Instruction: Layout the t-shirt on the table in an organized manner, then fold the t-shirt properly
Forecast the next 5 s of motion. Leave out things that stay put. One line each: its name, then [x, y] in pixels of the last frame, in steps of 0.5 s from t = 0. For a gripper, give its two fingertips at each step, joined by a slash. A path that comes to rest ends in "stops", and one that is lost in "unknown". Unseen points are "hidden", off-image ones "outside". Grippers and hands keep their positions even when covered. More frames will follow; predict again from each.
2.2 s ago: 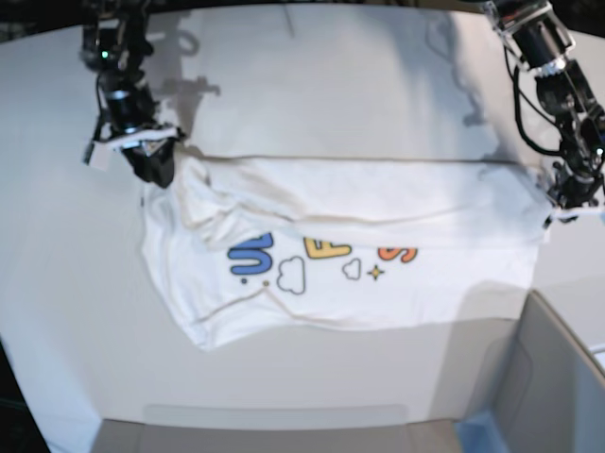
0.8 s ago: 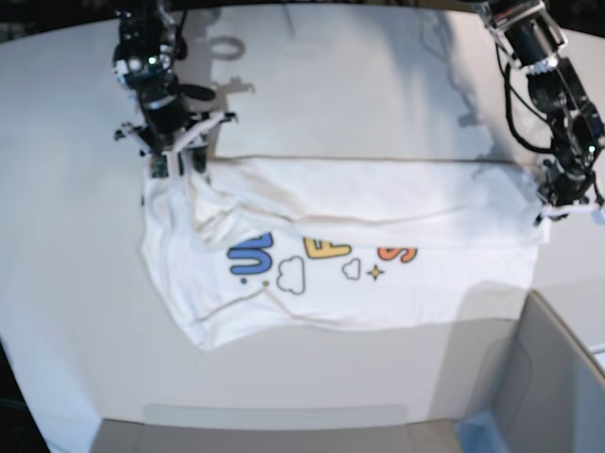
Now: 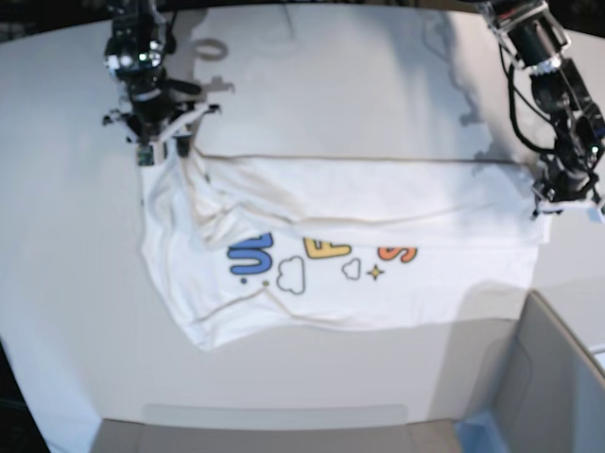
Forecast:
white printed t-shirt: [338, 243] [338, 243] [339, 243] [337, 242] [330, 229] [321, 212] [309, 190] [303, 174] [297, 174] [284, 176] [284, 176]
robot's left gripper: [539, 208]/[532, 215] [545, 185]/[532, 193] [537, 181]/[524, 188] [537, 183]/[535, 184] [542, 168]/[540, 170] [534, 138]/[532, 139] [519, 108]/[517, 108] [533, 84]/[530, 85] [565, 103]/[551, 109] [568, 127]/[553, 133] [536, 128]/[520, 132]
robot's right gripper: [176, 157]/[159, 156] [176, 157]/[159, 157] [174, 160]/[162, 160] [145, 167]/[143, 167] [125, 160]/[123, 160] [120, 126]/[118, 126] [96, 126]/[94, 126] [87, 121]/[85, 121] [74, 141]/[58, 138] [62, 166]/[45, 162] [89, 158]/[71, 156]

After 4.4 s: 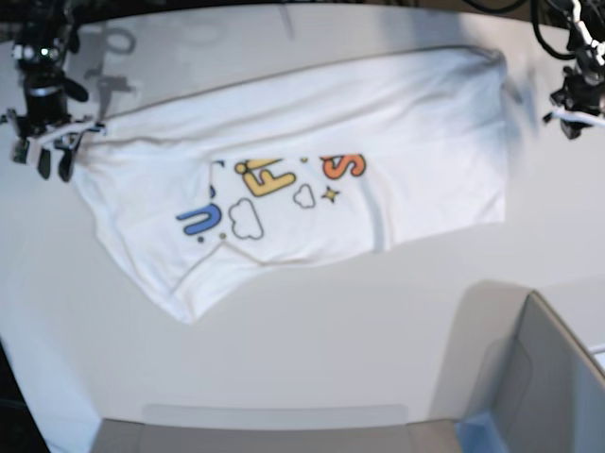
white printed t-shirt: [285, 176] [284, 176] [284, 176] [284, 178] [288, 190] [291, 195] [293, 191] [295, 186] stops
robot's left gripper: [571, 127]/[557, 134] [557, 127]/[542, 133] [466, 113]/[453, 113] [461, 106]/[449, 106] [469, 124]/[458, 124] [471, 120]/[460, 119] [499, 162]/[487, 162] [480, 131]/[468, 131] [523, 147]/[501, 143] [511, 147]/[488, 137] [519, 138]/[497, 127]
robot's right gripper: [58, 177]/[41, 174] [62, 154]/[45, 150] [134, 144]/[116, 145] [148, 157]/[130, 158] [97, 163]/[80, 160] [100, 182]/[81, 180] [153, 201]/[134, 201] [153, 165]/[136, 165] [147, 162]/[129, 161] stops

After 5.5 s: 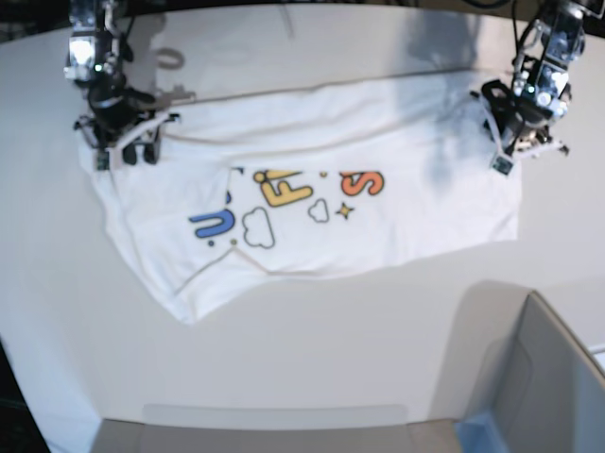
white printed t-shirt: [296, 184] [299, 186] [301, 185] [301, 186] [300, 186] [299, 187] [300, 178] [301, 157] stops
robot's left gripper: [504, 136]/[491, 127] [508, 138]/[504, 135] [523, 151]/[520, 149] [521, 169]/[518, 168] [550, 184]/[542, 182] [495, 126]/[487, 123] [488, 94]/[485, 93] [508, 105]/[505, 104] [513, 144]/[510, 143] [512, 143]/[508, 142] [512, 149]/[509, 149]
robot's right gripper: [146, 162]/[129, 162] [147, 162]/[129, 161] [149, 162]/[131, 161] [149, 162]/[131, 161] [149, 161]/[131, 160] [147, 164]/[130, 163] [146, 146]/[128, 146] [141, 150]/[123, 150] [144, 241]/[125, 241] [183, 260]/[168, 254] [183, 270]/[170, 262]

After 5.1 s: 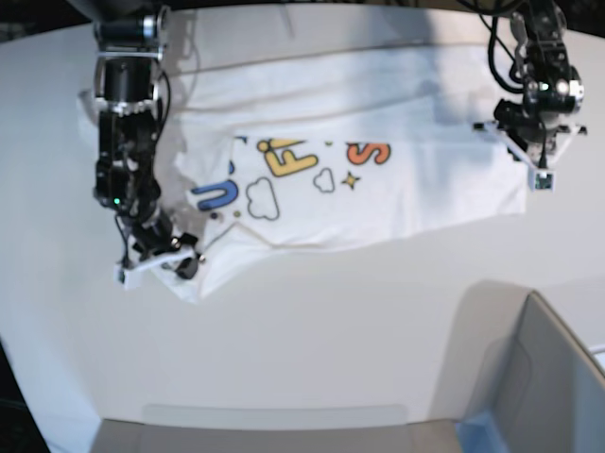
white printed t-shirt: [301, 157] [301, 157] [301, 157] [301, 157] [301, 157] [302, 158] [306, 164] [317, 158] [315, 146] [307, 136] [302, 128]
robot's left gripper: [512, 149]/[509, 149] [512, 149]/[509, 149] [521, 183]/[512, 183] [531, 198]/[509, 201] [529, 194]/[507, 195] [519, 193]/[513, 193] [519, 209]/[518, 209] [538, 209]/[536, 209] [545, 190]/[543, 190] [540, 165]/[538, 165] [550, 143]/[548, 143]
robot's right gripper: [185, 273]/[172, 265] [209, 274]/[196, 266] [206, 275]/[193, 267] [200, 269]/[187, 261] [200, 268]/[187, 260] [196, 274]/[191, 272] [192, 286]/[191, 285] [193, 278]/[192, 278] [173, 247]/[173, 247] [172, 201]/[171, 200] [160, 158]/[159, 158]

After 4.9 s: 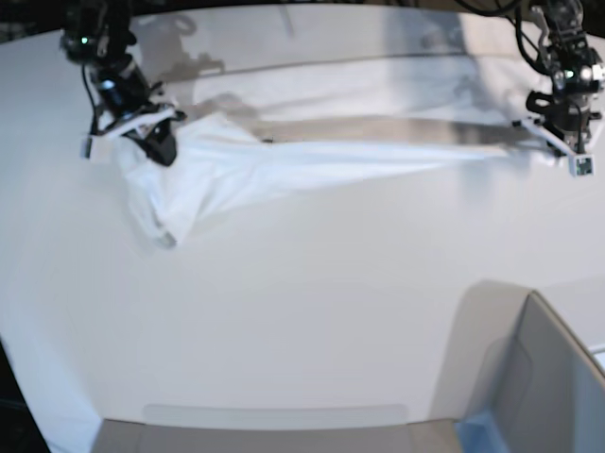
white printed t-shirt: [302, 129] [302, 124] [302, 120] [302, 120] [303, 121] [304, 123] [305, 126] [317, 130] [314, 141] stops
robot's left gripper: [551, 149]/[549, 149] [547, 123]/[545, 123] [538, 115]/[536, 115] [555, 110]/[543, 111] [571, 86]/[560, 90] [526, 133]/[512, 134] [511, 113]/[499, 114] [510, 116]/[498, 118] [518, 143]/[506, 144] [560, 149]/[542, 152] [543, 135]/[526, 135]
robot's right gripper: [162, 163]/[161, 163] [168, 131]/[167, 131] [172, 107]/[171, 106] [199, 97]/[188, 93] [255, 69]/[242, 69] [276, 108]/[262, 112] [229, 148]/[214, 150] [166, 164]/[152, 163] [162, 182]/[148, 181] stops

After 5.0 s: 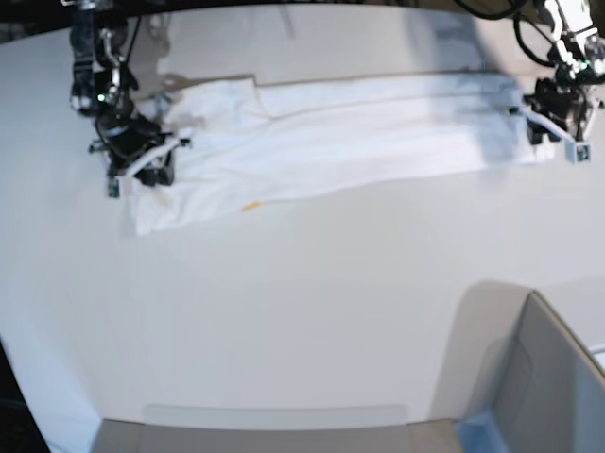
robot's left gripper: [543, 135]/[526, 135] [553, 121]/[538, 122] [535, 120]/[523, 120] [506, 122]/[505, 121] [545, 119]/[544, 119] [545, 131]/[543, 131] [545, 120]/[538, 120] [559, 135]/[552, 136] [549, 137]/[536, 134] [546, 121]/[533, 120] [535, 120]/[522, 119]

